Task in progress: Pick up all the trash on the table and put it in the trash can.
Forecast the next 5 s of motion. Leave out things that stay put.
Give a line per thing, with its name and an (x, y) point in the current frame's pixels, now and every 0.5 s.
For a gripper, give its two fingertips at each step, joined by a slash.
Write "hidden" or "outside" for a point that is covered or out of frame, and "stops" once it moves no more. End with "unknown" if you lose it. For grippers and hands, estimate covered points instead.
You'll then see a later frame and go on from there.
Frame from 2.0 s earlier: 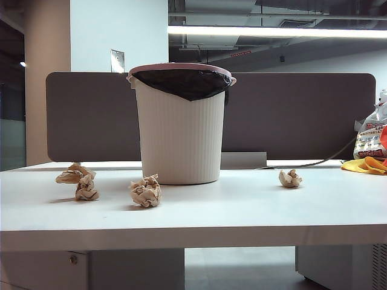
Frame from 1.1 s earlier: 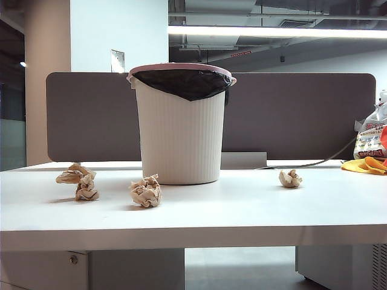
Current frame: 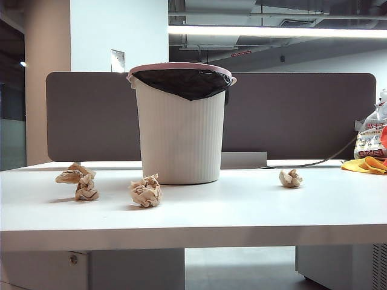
elongated crumpled brown paper: (79, 181) (79, 181) (79, 181) (79, 181) (78, 182) (79, 183) (82, 184) (68, 183) (68, 183) (71, 180) (102, 38)
robot's left gripper: outside outside (54, 101)/(56, 100) (72, 170)/(85, 168) (62, 174)/(103, 168) (67, 185)/(91, 182) (78, 184)/(80, 183) (59, 184)/(102, 179) (53, 195)/(91, 193) (75, 189)/(79, 189) (113, 33)/(116, 32)
robot's right gripper: outside outside outside (191, 14)/(193, 16) (187, 16)/(189, 18) (187, 17)/(189, 18) (190, 17)/(191, 18) (190, 17)/(191, 18) (190, 17)/(192, 18) (193, 18)/(194, 19) outside

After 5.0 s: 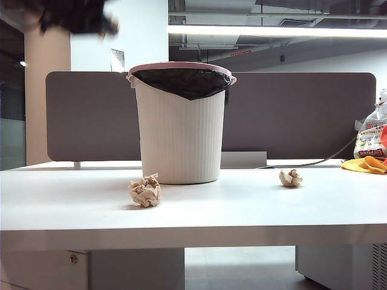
elongated crumpled brown paper: (105, 25) (146, 45) (145, 56) (179, 66) hidden hidden hidden hidden hidden hidden hidden
large crumpled brown paper ball: (146, 192) (146, 192) (146, 192) (146, 192) (146, 192) (146, 192) (146, 192) (148, 191) (155, 190) stops
robot's left gripper: (117, 22)/(119, 21) (155, 50)/(157, 50) (151, 62)/(181, 49) (159, 34)/(182, 51) outside (138, 58)/(174, 35) (139, 150)/(180, 133) (135, 182)/(177, 176) (140, 172)/(180, 170) (139, 190)/(176, 190) (153, 190)/(156, 190)

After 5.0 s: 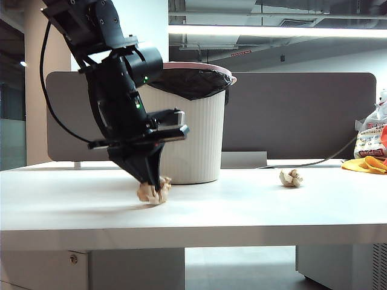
large crumpled brown paper ball: (154, 190) hidden hidden (160, 55) (169, 62) (171, 68) (171, 68) (171, 68) hidden hidden hidden
small crumpled brown paper ball: (291, 178) (291, 178) (291, 178) (291, 178) (291, 178) (291, 178) (291, 178) (291, 178) (291, 178) (296, 178) (306, 171)
robot's left gripper: (153, 188)/(156, 188) (173, 41)/(176, 40) (162, 8)/(165, 7) (159, 52)/(161, 52) (146, 55)/(177, 50) (151, 5)/outside (243, 67)/(281, 53) (271, 134)/(307, 125) (268, 161)/(305, 153) (272, 173)/(309, 166) (294, 174)/(297, 173)

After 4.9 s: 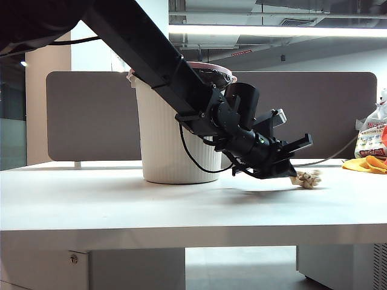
small crumpled brown paper ball: (306, 179) (299, 125) (213, 18) (178, 60) (182, 65) stops
robot's left gripper: (294, 174)/(295, 174) (292, 107)/(294, 106) (200, 8)/(202, 7) (160, 33)/(192, 22) outside outside outside outside/(2, 88) outside outside outside
robot's right gripper: outside outside outside outside outside outside outside (381, 78)/(383, 79) outside outside outside

